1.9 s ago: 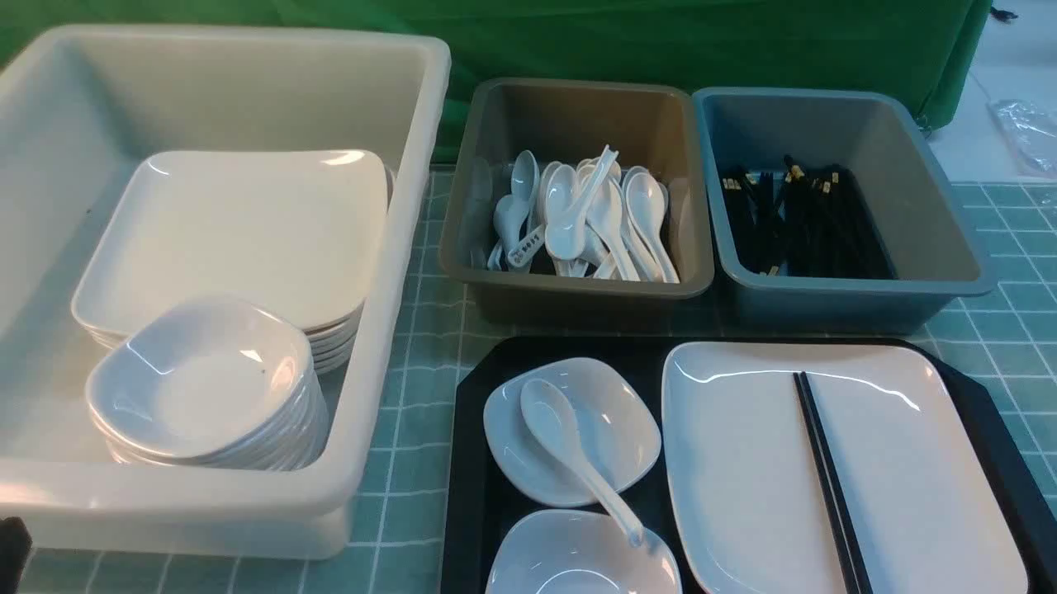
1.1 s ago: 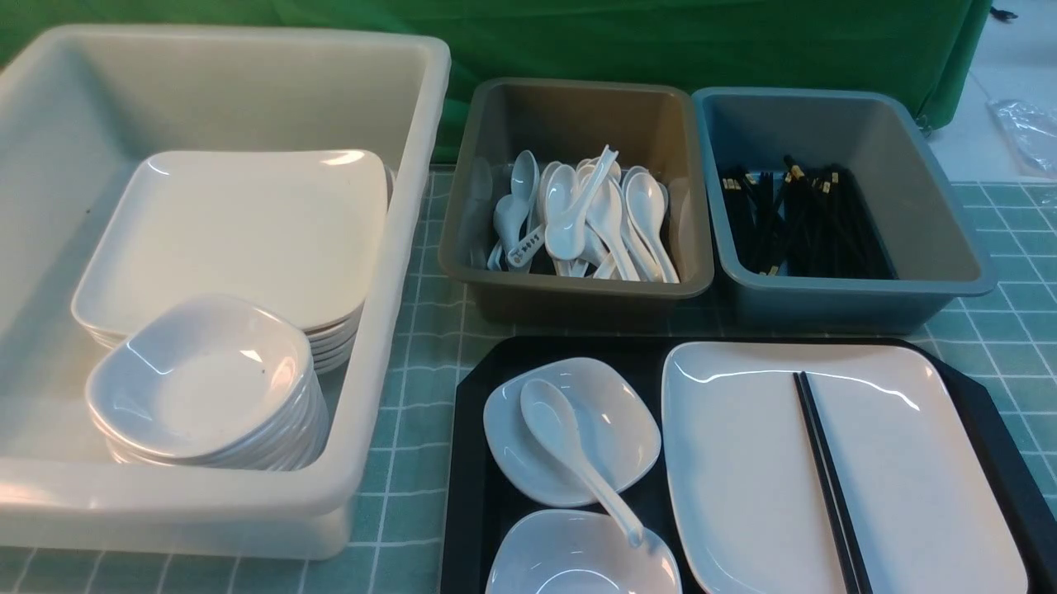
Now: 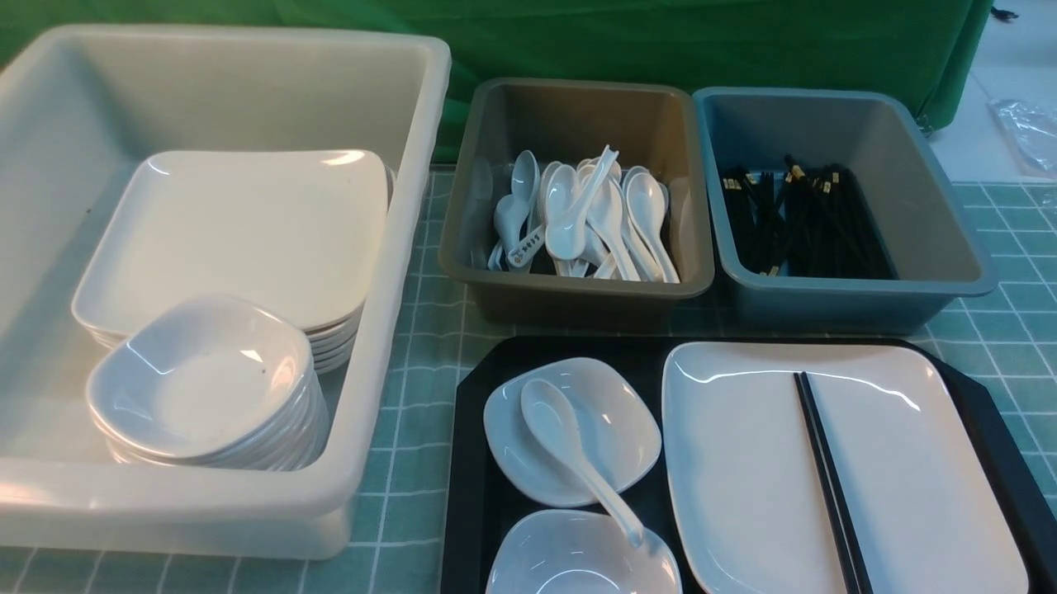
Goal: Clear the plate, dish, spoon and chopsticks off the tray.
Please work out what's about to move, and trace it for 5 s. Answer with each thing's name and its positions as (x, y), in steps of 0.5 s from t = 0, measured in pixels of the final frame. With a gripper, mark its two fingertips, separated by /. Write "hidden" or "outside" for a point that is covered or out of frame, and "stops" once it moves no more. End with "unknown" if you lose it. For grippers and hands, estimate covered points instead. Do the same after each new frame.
pair of black chopsticks: (834, 487) (834, 487) (834, 487) (842, 483) (849, 479) (834, 384) (814, 267) (806, 219) stops
white soup spoon: (575, 452) (575, 452) (575, 452) (575, 452) (575, 452) (575, 452) (575, 452) (575, 452) (575, 452) (586, 318) (598, 183)
robot's left gripper: outside (287, 371)/(287, 371) (453, 514)/(453, 514) (477, 509)/(479, 510) (473, 515)/(475, 516) (475, 514)/(477, 514) (497, 506)/(499, 507) (600, 451)/(608, 451) (548, 465)/(621, 459) (561, 466)/(571, 465) (603, 265)/(609, 264)
robot's right gripper: outside outside outside (817, 522)/(890, 506) (835, 536)/(854, 532) (877, 166)/(896, 167) (810, 179)/(863, 186) outside outside outside outside

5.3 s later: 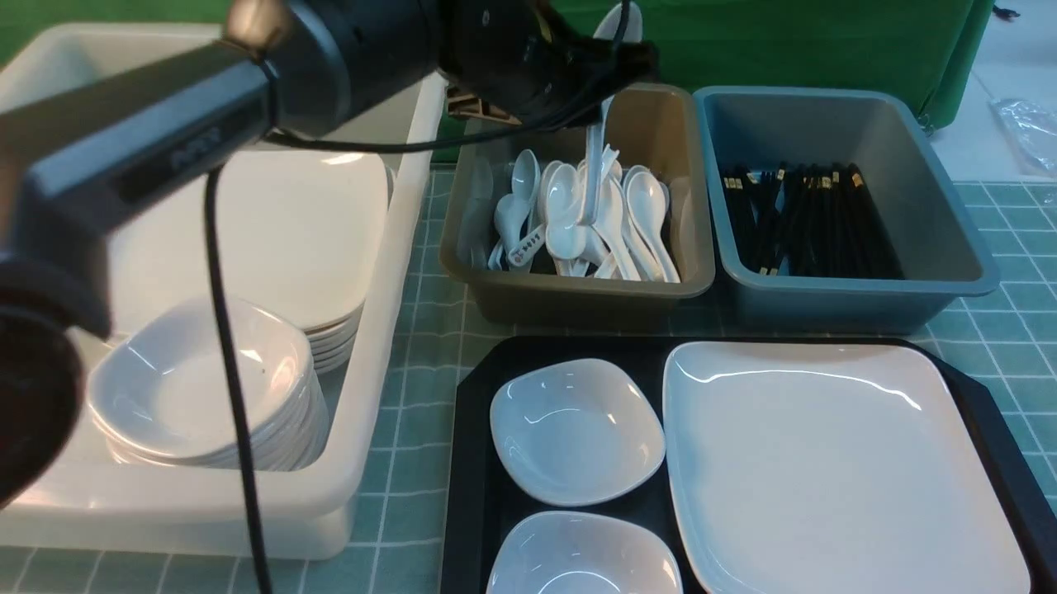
white soup spoon: (604, 102) (592, 144) (580, 186) (575, 203) stops
small white dish: (583, 563) (583, 563) (583, 563) (589, 565) (597, 560) (564, 512) (375, 433) (200, 361) (198, 371) stops
robot's left gripper: (589, 113)/(594, 112) (514, 228)/(540, 227) (558, 475)/(563, 478) (511, 522)/(576, 559) (511, 578)/(534, 591) (535, 439)/(538, 440) (107, 265)/(110, 263) (70, 361)/(114, 338) (263, 129)/(292, 120) (539, 348)/(584, 363) (512, 375)/(573, 404)
robot's right gripper: outside outside outside outside outside outside (1052, 423)/outside (1049, 416)/outside (1050, 425)/outside (1048, 425)/outside (1044, 412)/outside

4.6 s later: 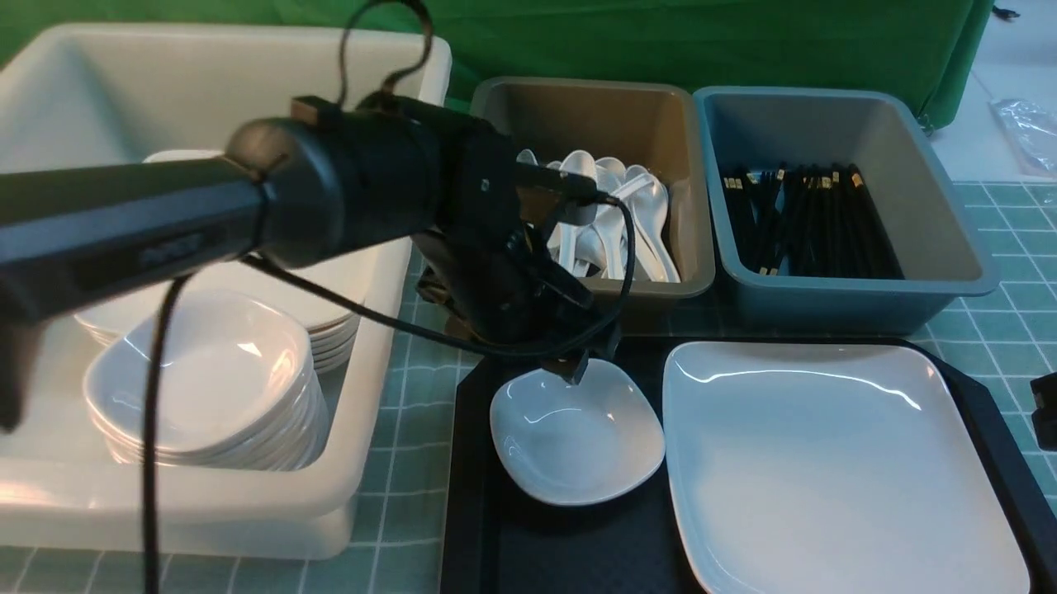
small white dish: (576, 431) (580, 435) (586, 447) (524, 318) (221, 228) (177, 366) (196, 363) hidden hidden hidden (196, 363)
white square plate: (836, 474) (836, 474) (836, 474) (836, 474) (836, 474) (836, 474) (836, 474) (854, 476) (872, 479) (796, 490) (684, 504)
robot's left gripper: (522, 351)/(578, 371) (513, 379)/(573, 407) (522, 430)/(537, 436) (515, 265)/(518, 265) (126, 171)/(130, 170) (52, 335)/(68, 331) (198, 166)/(237, 162) (658, 496)/(683, 502) (685, 520)/(725, 526) (645, 515)/(651, 516) (498, 557)/(504, 558)
robot's right gripper: (1047, 424)/outside (1044, 412)/outside (1043, 412)/outside (1044, 420)/outside (1042, 409)/outside (1039, 397)/outside (1040, 401)/outside (1045, 423)/outside (1047, 432)/outside stops

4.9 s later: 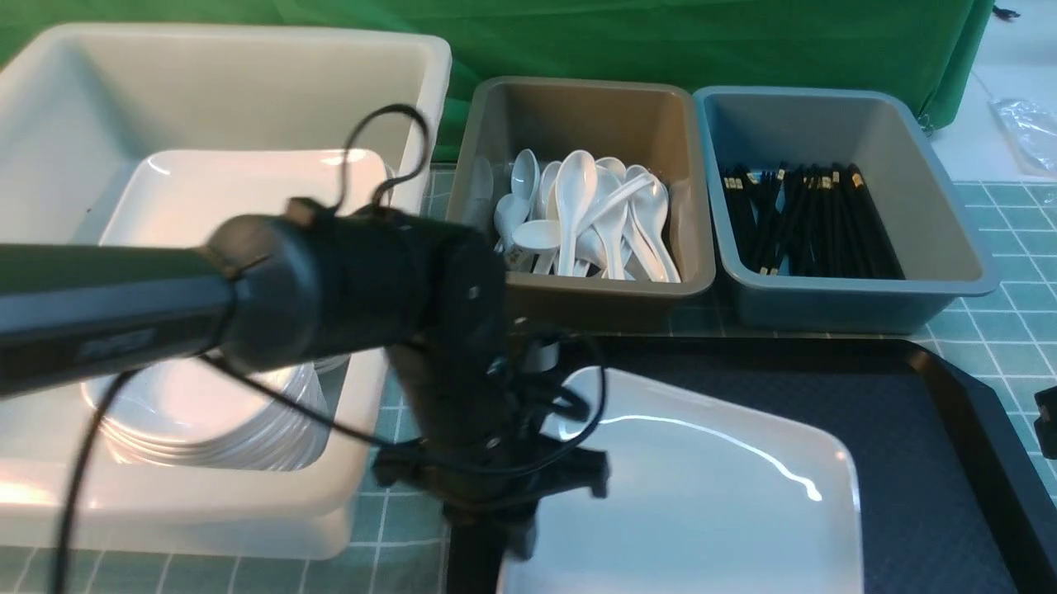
small white dish: (198, 371) (198, 371) (164, 341) (131, 360) (130, 394) stops
small white dish: (196, 363) (196, 363) (161, 332) (127, 351) (126, 386) stops
white square plate: (685, 503) (676, 505) (671, 507) (671, 507) (671, 507) (671, 507) (671, 507) (671, 504) (678, 490) (637, 354) (515, 160)
robot's left gripper: (514, 545)/(520, 545) (475, 573)/(496, 575) (428, 531)/(489, 542) (480, 465)/(481, 465) (517, 441)/(518, 441) (312, 425)/(314, 424) (465, 423)/(466, 423) (550, 480)/(551, 480) (529, 475)/(531, 476) (261, 390)/(263, 390) (16, 398)/(18, 398)
robot's right gripper: (1050, 432)/outside (976, 431)/(1035, 430) (832, 411)/(887, 415) (772, 455)/(826, 454) (776, 458)/(830, 456) (778, 456)/(832, 454) (779, 448)/(831, 446) (786, 440)/(810, 439) (777, 452)/(798, 450) (800, 233)/(806, 232) outside

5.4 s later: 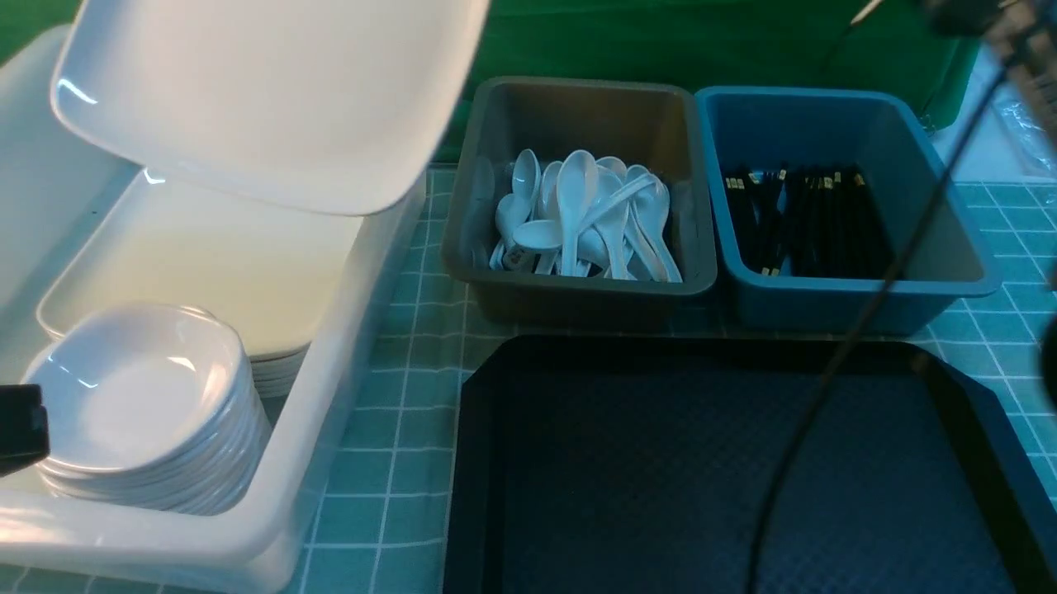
white square plate: (277, 66) (213, 152) (191, 154) (226, 155) (222, 215) (200, 248) stops
robot's left gripper: (18, 430)/(20, 430) (19, 431)/(21, 430) (19, 431)/(21, 430) (35, 410)/(37, 409) (35, 410)/(37, 409) (42, 422)/(44, 422) (34, 360)/(36, 359) (131, 302)/(133, 302) (150, 330)/(152, 331) (87, 398)/(89, 399) (80, 389)/(82, 390)
robot's right gripper: outside (382, 74)/(388, 77) (363, 54)/(368, 56) (382, 81)/(388, 83) (368, 123)/(387, 128) (477, 27)/(525, 38) outside outside outside outside outside

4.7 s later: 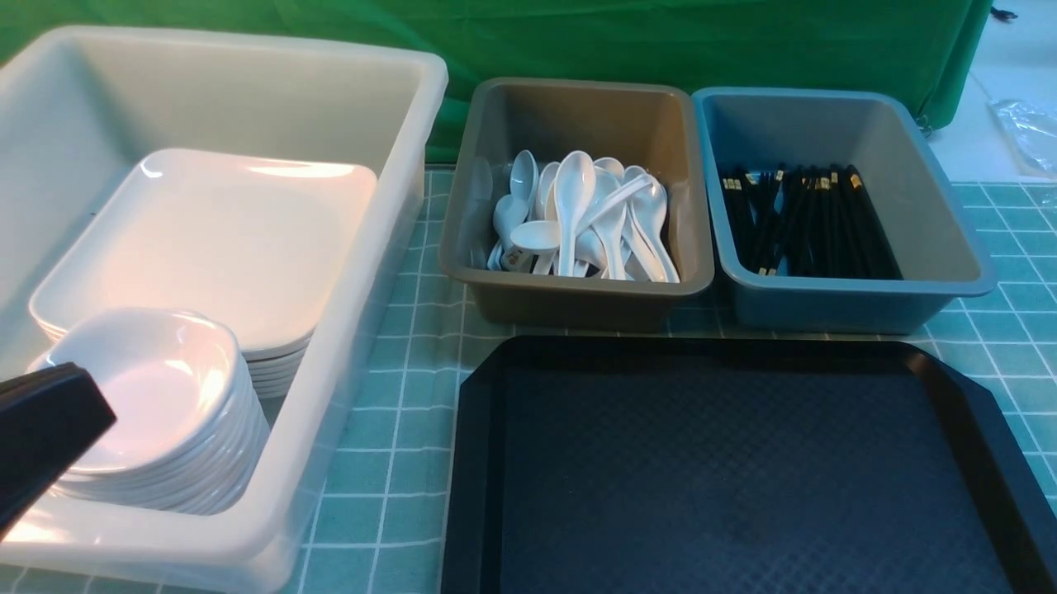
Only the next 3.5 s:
robot's left gripper: (81, 391)/(82, 392) (30, 383)/(32, 384) (11, 510)/(14, 510) (21, 521)/(24, 521) stops

